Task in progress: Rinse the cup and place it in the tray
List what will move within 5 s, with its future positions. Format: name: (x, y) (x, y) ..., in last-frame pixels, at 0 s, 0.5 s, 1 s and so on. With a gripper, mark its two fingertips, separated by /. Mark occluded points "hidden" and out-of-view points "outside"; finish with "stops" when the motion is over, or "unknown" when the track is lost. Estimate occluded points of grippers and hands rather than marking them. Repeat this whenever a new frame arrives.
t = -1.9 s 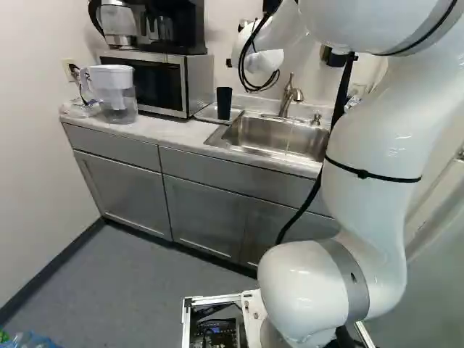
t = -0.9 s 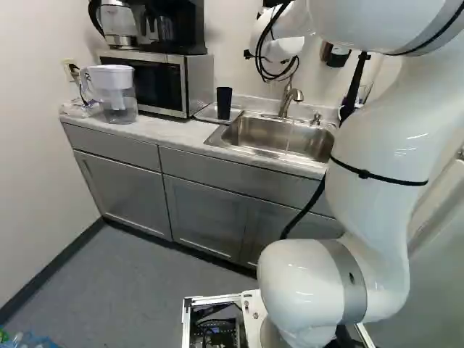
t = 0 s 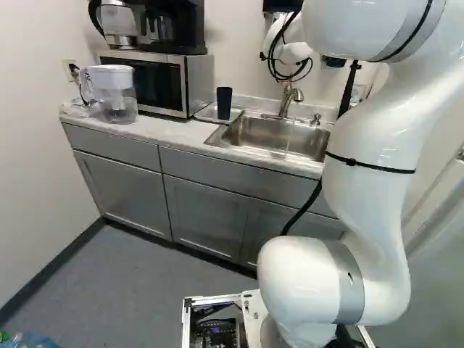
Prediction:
black robot gripper: (262, 57)/(297, 62) (262, 59)/(298, 65) (262, 62)/(298, 67) (262, 66)/(298, 70) (262, 69)/(297, 73) (261, 69)/(297, 74) (258, 69)/(295, 73) (252, 70)/(291, 74) (250, 76)/(290, 80) (251, 86)/(293, 89) (256, 98)/(300, 100)

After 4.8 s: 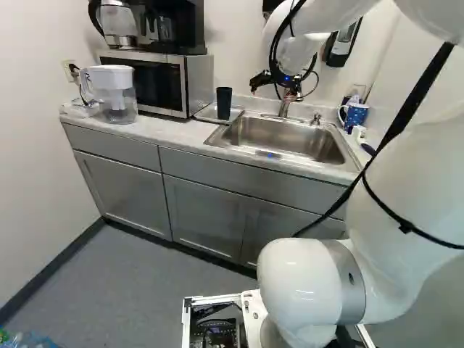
black robot gripper: (253, 93)/(297, 96) (260, 105)/(306, 107) (262, 109)/(309, 110) stops

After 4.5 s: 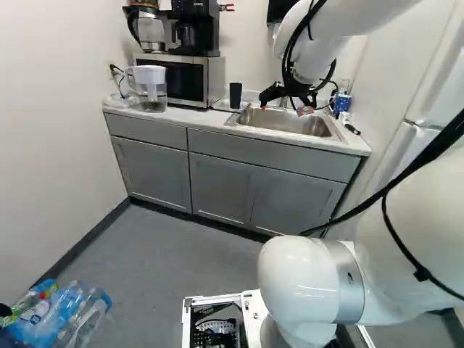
black robot gripper: (263, 109)/(310, 111) (263, 109)/(310, 111) (263, 109)/(310, 111) (263, 110)/(310, 112) (261, 113)/(308, 114) (257, 119)/(304, 121) (252, 127)/(298, 130) (246, 136)/(291, 141) (240, 146)/(286, 152) (237, 155)/(283, 161) (236, 159)/(282, 165)

